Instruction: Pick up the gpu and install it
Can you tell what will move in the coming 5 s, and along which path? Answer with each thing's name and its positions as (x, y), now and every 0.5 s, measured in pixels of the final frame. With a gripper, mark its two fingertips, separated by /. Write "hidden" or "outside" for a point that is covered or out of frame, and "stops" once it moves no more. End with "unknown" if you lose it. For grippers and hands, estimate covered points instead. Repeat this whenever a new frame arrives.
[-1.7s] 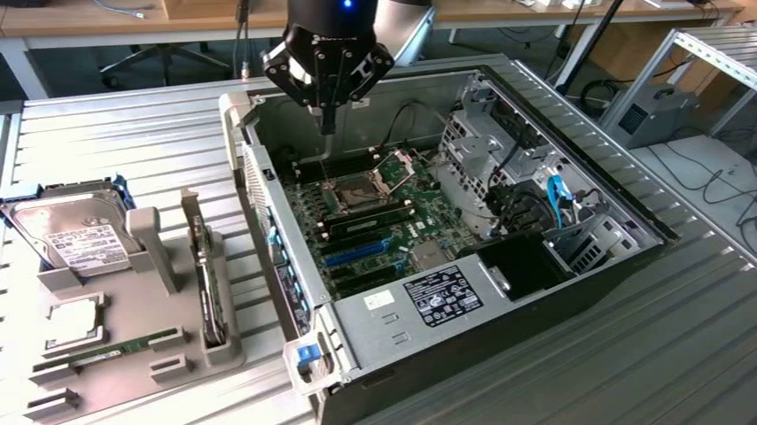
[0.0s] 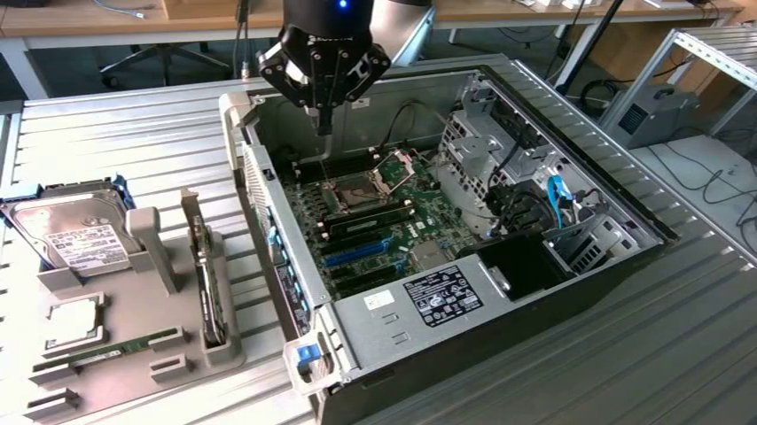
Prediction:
black two-finger gripper: (322, 135)/(328, 133) (320, 135)/(326, 133) (318, 135)/(323, 134) (315, 136)/(321, 135) (313, 136)/(319, 135) (312, 137)/(318, 135) (309, 137)/(315, 136) (307, 138)/(313, 137) (303, 139)/(309, 137) (299, 139)/(305, 138) (295, 140)/(301, 139)

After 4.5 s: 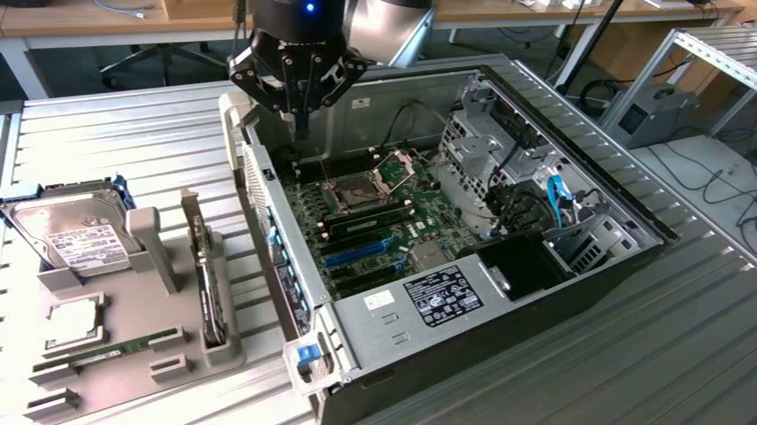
black two-finger gripper: (299, 139)/(305, 138) (295, 140)/(301, 139) (290, 141)/(297, 140) (284, 142)/(291, 141) (279, 143)/(286, 142) (273, 144)/(280, 143) (267, 145)/(274, 144) (261, 147)/(268, 146) (255, 148)/(262, 147) (249, 149)/(256, 148) (241, 150)/(249, 149)

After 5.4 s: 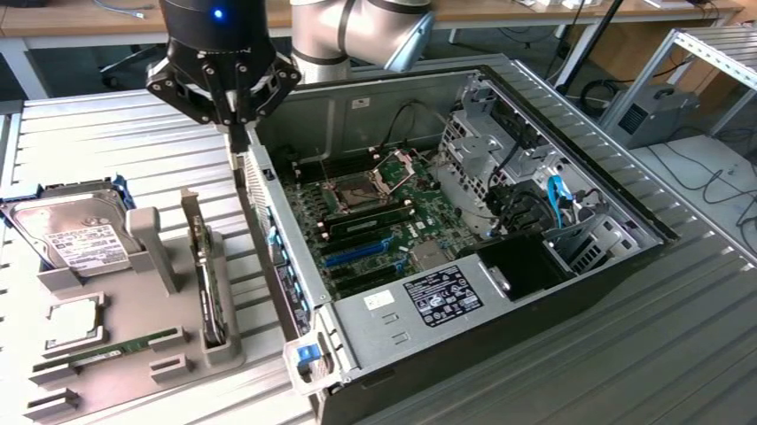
black two-finger gripper: (235, 151)/(242, 150) (229, 153)/(237, 151) (224, 154)/(231, 153) (220, 155)/(227, 153) (217, 155)/(225, 154) (215, 157)/(223, 156) (214, 160)/(222, 159) (213, 163)/(221, 162) (212, 166)/(220, 165) stops

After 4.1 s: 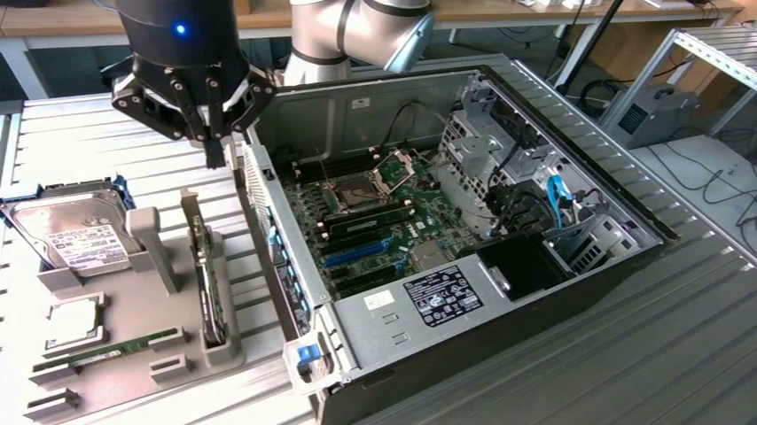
black two-finger gripper: (212, 166)/(220, 165) (212, 168)/(220, 167) (212, 170)/(221, 169) (213, 172)/(221, 171) (213, 174)/(221, 173) (213, 177)/(222, 176) (214, 179)/(222, 178) (214, 181)/(222, 180) stops

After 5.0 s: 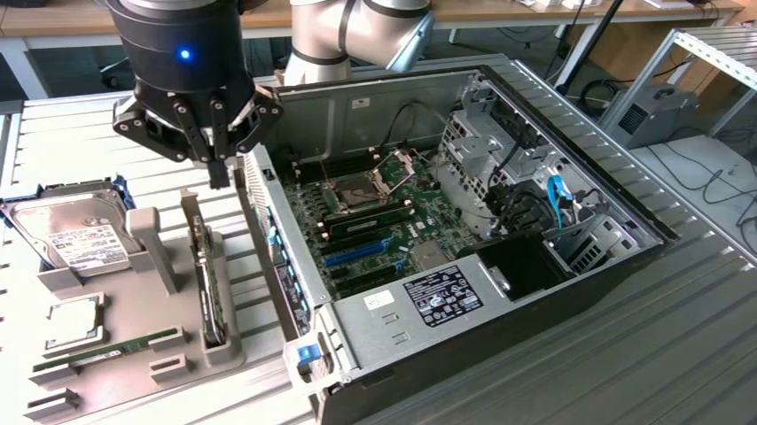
black two-finger gripper: (215, 187)/(224, 185) (216, 189)/(224, 188) (216, 191)/(225, 190) (217, 194)/(225, 193) (217, 196)/(226, 195) (218, 199)/(226, 198) (218, 201)/(226, 200) (219, 203)/(227, 202) (219, 206)/(227, 205) stops

